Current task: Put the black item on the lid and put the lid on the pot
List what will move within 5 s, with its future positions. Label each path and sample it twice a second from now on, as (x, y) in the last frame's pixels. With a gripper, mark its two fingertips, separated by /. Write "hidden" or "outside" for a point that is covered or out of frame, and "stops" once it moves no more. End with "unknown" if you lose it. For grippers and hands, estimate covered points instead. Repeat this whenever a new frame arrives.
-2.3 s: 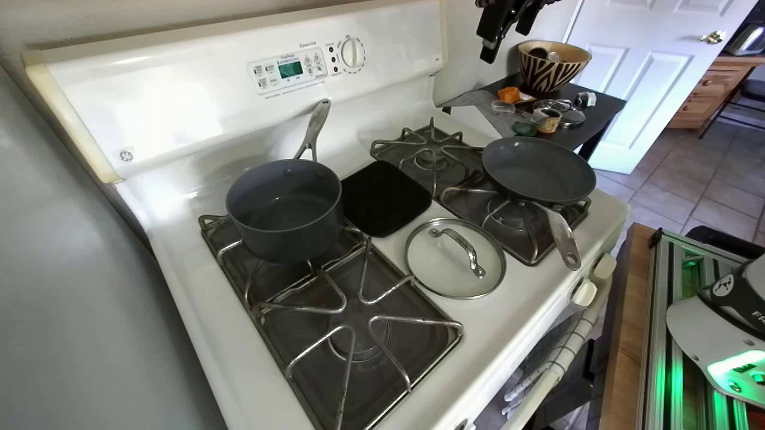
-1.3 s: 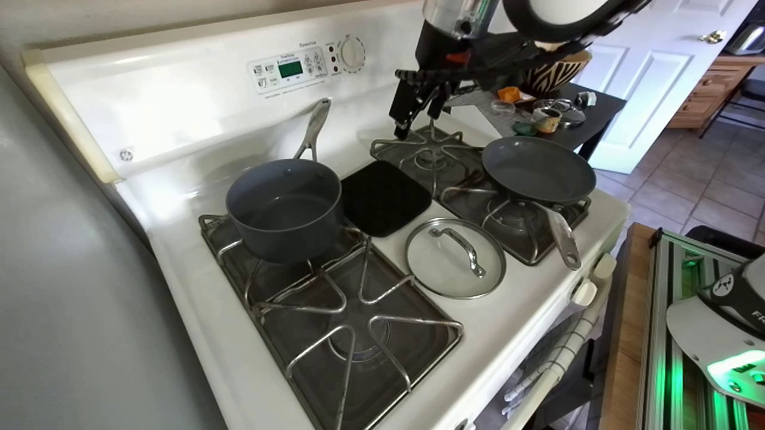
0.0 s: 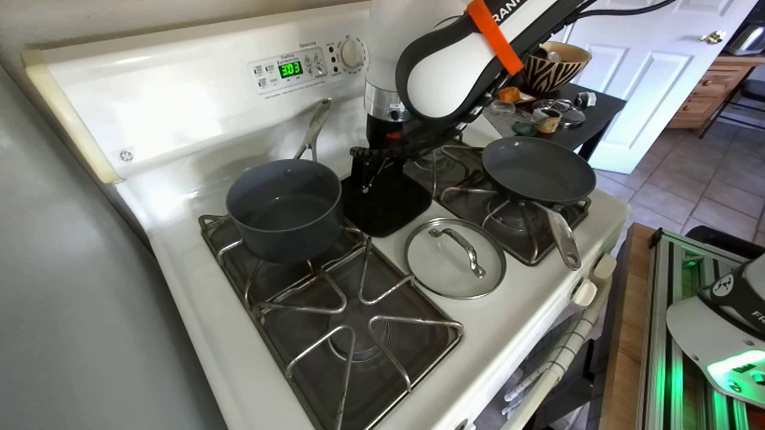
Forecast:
gripper: (395, 178)/(367, 198) (392, 187)/(365, 207) (384, 189)/(367, 202) (372, 195)/(370, 196) (382, 182)/(368, 194) (395, 166)/(370, 190) (399, 170)/(375, 197) (393, 183)/(379, 199) (386, 193)/(386, 193) (384, 191)/(384, 191) (380, 177)/(380, 177)

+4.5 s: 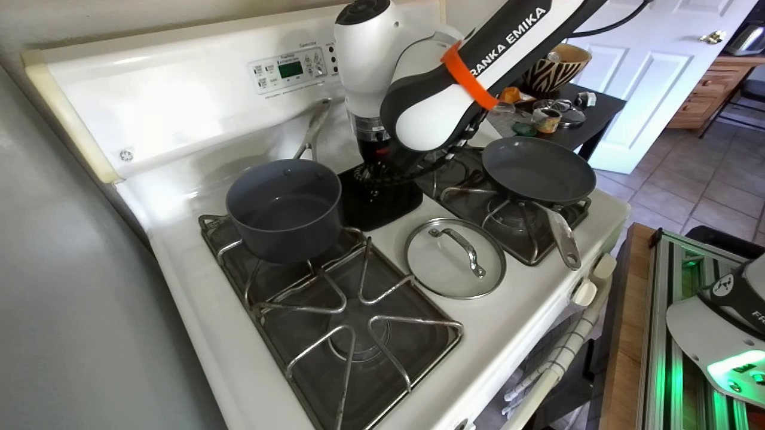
black pot holder: (374, 195) (373, 194) (373, 193) (373, 193) (373, 193) (372, 193) (370, 191) (367, 189) (374, 189) (393, 191) (413, 193)
gripper: (385, 192)/(385, 192) (381, 178)/(381, 178) (381, 162)/(369, 171) (381, 157)/(352, 177) (366, 167)/(336, 187) (364, 175)/(335, 195) (358, 179)/(336, 195) (348, 181)/(343, 184) (352, 180)/(350, 182) (370, 178)/(368, 180) (386, 177)/(385, 179)

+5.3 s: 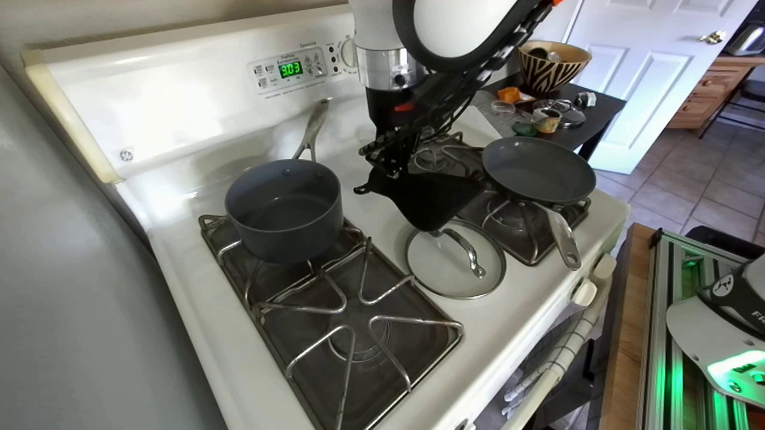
black pot holder: (423, 195) (437, 215) (451, 235) (444, 240) (445, 246) stops
gripper: (400, 181)/(398, 183) (429, 202)/(427, 204) (425, 215)/(423, 217) (418, 218)/(416, 220) (431, 212)/(411, 231) (446, 208)/(418, 239) (470, 216)/(446, 248) (471, 220)/(448, 250) (471, 227)/(451, 255) (466, 243)/(459, 253) (463, 243)/(459, 250)

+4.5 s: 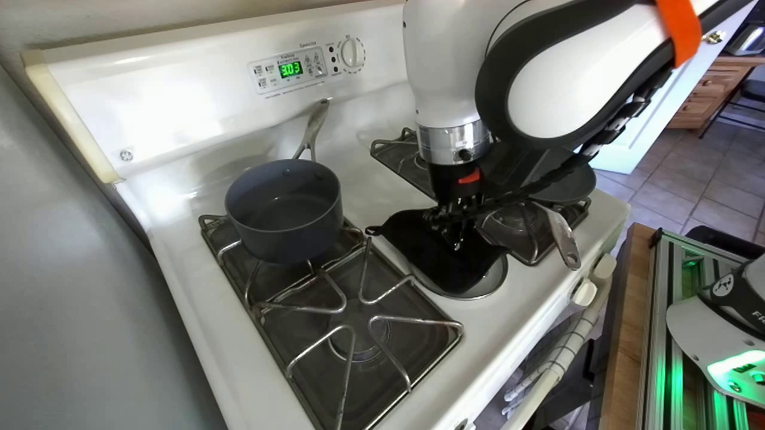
black pot holder: (442, 250) (440, 248) (435, 243) (436, 244) (434, 244) (431, 242) (426, 236) (419, 228) (412, 223) (405, 215) (399, 203)
glass lid with metal handle: (458, 259) (456, 257) (451, 254) (451, 253) (450, 253) (449, 252) (443, 246) (436, 237) (430, 232) (421, 225) (415, 214)
gripper: (466, 243)/(459, 253) (464, 244)/(459, 250) (459, 240)/(454, 246) (464, 233)/(447, 254) (458, 243)/(453, 250) (456, 243)/(451, 248) (451, 238)/(446, 242) (444, 231)/(440, 235) (441, 227)/(437, 230) (429, 218)/(424, 222) (425, 207)/(421, 211)

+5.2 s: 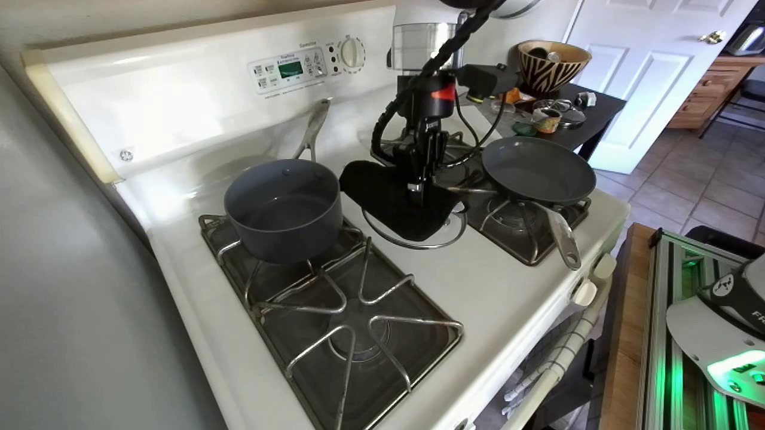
black pot holder: (397, 197) (371, 162) (339, 155) (306, 154) (273, 153) (257, 163) (254, 167) (255, 170) (257, 173) (260, 177) (262, 179)
glass lid with metal handle: (414, 208) (391, 178) (361, 173) (330, 173) (298, 174) (283, 183) (279, 187) (280, 189) stops
gripper: (424, 200)/(419, 204) (408, 169)/(402, 172) (366, 154)/(359, 157) (326, 151)/(317, 154) (308, 158)/(298, 161) (292, 169)/(282, 172) (287, 173)/(277, 177) (287, 177)/(276, 181) (290, 178)/(280, 182) (294, 177)/(278, 183) (303, 161)/(261, 177)

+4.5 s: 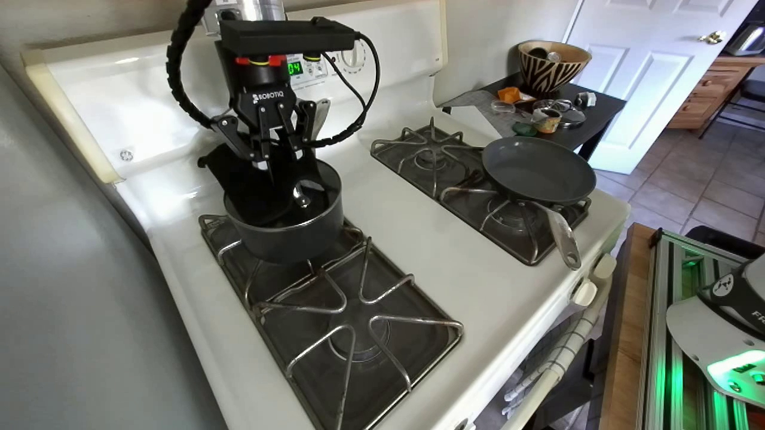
black pot holder: (259, 177) (261, 178) (263, 180) (265, 181) (263, 176) (261, 169) (263, 141) (301, 154) (338, 167) (369, 179) (374, 188)
gripper: (293, 178)/(279, 183) (304, 161)/(261, 177) (291, 169)/(278, 174) (297, 164)/(271, 174) (286, 161)/(278, 163) (281, 154)/(280, 154) (288, 122)/(286, 123) (341, 112)/(340, 112) (377, 139)/(376, 139) (401, 150)/(390, 159) (403, 107)/(374, 128)

